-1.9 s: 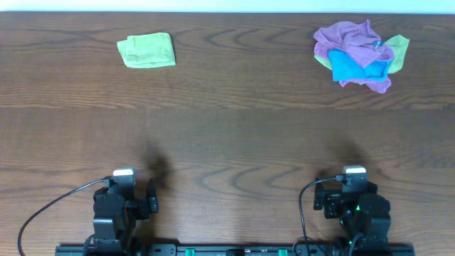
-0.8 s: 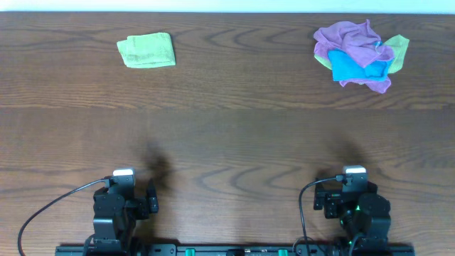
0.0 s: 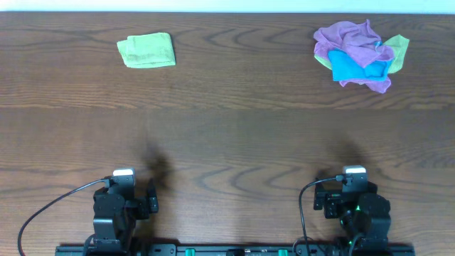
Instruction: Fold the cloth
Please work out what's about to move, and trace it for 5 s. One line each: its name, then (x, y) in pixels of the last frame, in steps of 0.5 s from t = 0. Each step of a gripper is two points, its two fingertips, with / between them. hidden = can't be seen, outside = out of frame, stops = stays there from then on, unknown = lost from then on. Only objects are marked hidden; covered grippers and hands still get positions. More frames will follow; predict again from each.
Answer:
purple cloth: (352, 42) (352, 42) (352, 42) (352, 42) (352, 42) (352, 42) (352, 42) (352, 42) (351, 41) (336, 49) (284, 103)
robot's right gripper: (317, 180)/(353, 177) (321, 175)/(357, 177) (352, 118)/(392, 128) (359, 51)/(397, 59) (361, 32)/(398, 40) (348, 39)/(378, 46) (344, 48)/(370, 54) (354, 52)/(358, 53) (355, 55)/(355, 55) (347, 44)/(347, 44) (272, 92)/(272, 92)

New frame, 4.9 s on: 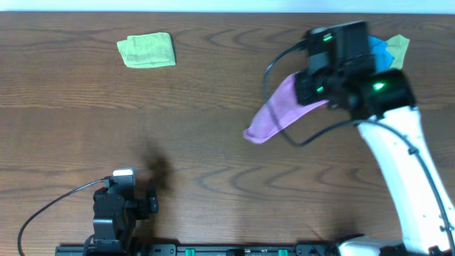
purple cloth: (295, 100) (242, 118) (228, 125) (233, 126) (232, 123) (229, 111) (227, 98) stops
robot's left gripper: (117, 182)/(152, 180) (117, 182)/(152, 180) (117, 182)/(152, 180) (117, 182)/(152, 180) (117, 182)/(152, 180) (116, 182)/(152, 180) (117, 182)/(152, 180) (128, 171)/(160, 168) (148, 125)/(176, 118) (185, 120)/(198, 98) (210, 141)/(218, 112)
robot's right gripper: (292, 83)/(292, 83) (232, 102)/(232, 102) (275, 88)/(310, 83) (267, 102)/(297, 92) (264, 120)/(276, 115) (249, 73)/(249, 73) (230, 80)/(259, 67) (269, 65)/(297, 68) (273, 71)/(297, 80) (272, 73)/(294, 82) (272, 73)/(294, 83)

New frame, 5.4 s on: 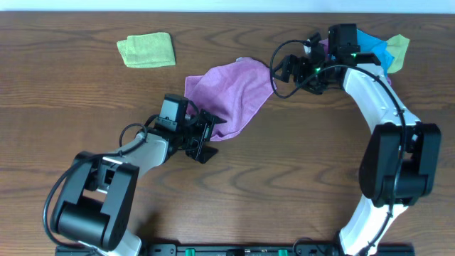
purple cloth: (228, 97) (230, 94) (230, 91) (230, 91) (229, 92) (232, 93) (237, 88) (238, 73) (234, 73) (233, 89) (234, 108)
robot's left gripper: (218, 150)/(226, 122) (225, 130)/(226, 128) (218, 119)/(218, 119) (220, 120)/(220, 120) (221, 122)/(222, 121) (211, 116)/(211, 116) (211, 82)/(211, 82) (197, 49)/(198, 49) (196, 39)/(196, 39) (197, 94)/(197, 94) (193, 132)/(193, 132)
robot's right gripper: (272, 73)/(294, 83) (272, 75)/(294, 86) (271, 86)/(288, 93) (261, 89)/(276, 96) (259, 88)/(269, 92) (268, 98)/(268, 98) (281, 76)/(281, 76) (281, 46)/(281, 46) (278, 55)/(278, 55) (280, 90)/(280, 90) (275, 127)/(275, 127)

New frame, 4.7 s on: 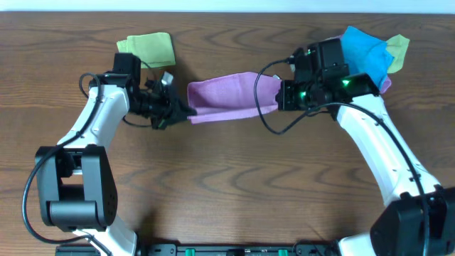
purple cloth: (233, 97) (235, 114) (236, 123) (238, 118) (239, 113) stops
robot's left gripper: (195, 116)/(195, 116) (192, 140)/(192, 139) (191, 160)/(192, 159) (194, 127)/(194, 127) (192, 100)/(192, 99) (191, 91)/(191, 91) (194, 98)/(194, 97) (193, 93)/(193, 93) (181, 93)/(196, 83) (197, 84)/(202, 81) (205, 98)/(206, 98)
robot's right gripper: (276, 100)/(276, 100) (276, 143)/(276, 143) (277, 153)/(277, 153) (274, 116)/(274, 116) (274, 99)/(274, 99) (273, 92)/(273, 92) (272, 96)/(272, 96) (267, 94)/(276, 93) (265, 91)/(286, 88) (271, 93)/(300, 99) (274, 105)/(298, 118)

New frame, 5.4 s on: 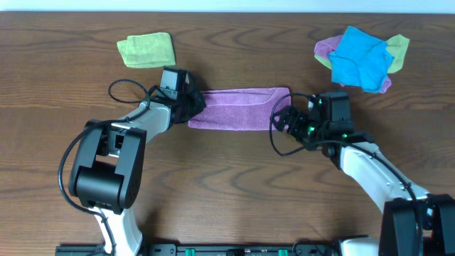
purple cloth: (240, 110) (239, 109) (239, 108) (237, 107) (231, 107) (222, 103) (210, 105) (204, 104) (198, 104) stops
robot's left gripper: (203, 103)/(203, 103) (203, 104)/(203, 104) (203, 104)/(203, 104) (202, 104)/(203, 104) (201, 103)/(201, 103) (201, 103)/(201, 103) (196, 100)/(197, 100) (187, 97)/(187, 97) (172, 79)/(173, 78) (159, 82)/(159, 81) (158, 81)/(158, 81)
robot's right gripper: (272, 117)/(293, 132) (270, 115)/(287, 127) (267, 109)/(274, 114) (271, 112)/(271, 112) (254, 110)/(254, 110) (235, 94)/(235, 94) (216, 98)/(216, 98) (208, 98)/(208, 98) (200, 96)/(200, 96) (189, 101)/(189, 101) (184, 104)/(187, 103)

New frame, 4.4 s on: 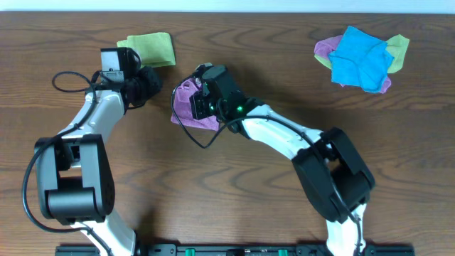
purple cloth: (196, 105) (196, 105) (195, 105) (195, 104) (196, 104) (196, 104) (196, 104) (196, 104) (197, 104) (199, 94) (186, 48)
robot's left gripper: (160, 82)/(161, 81) (158, 81)/(158, 81) (158, 81)/(158, 81) (147, 79)/(150, 77) (139, 94)/(159, 76) (147, 114)/(165, 93) (160, 126)/(177, 104) (172, 126)/(187, 103) (174, 125)/(190, 102) (189, 104)/(190, 103) (176, 33)/(176, 33)
robot's right gripper: (190, 100)/(190, 100) (186, 104)/(186, 104) (174, 111)/(186, 106) (169, 114)/(193, 103) (208, 99)/(237, 88) (281, 135)/(315, 125) (304, 178)/(340, 173) stops

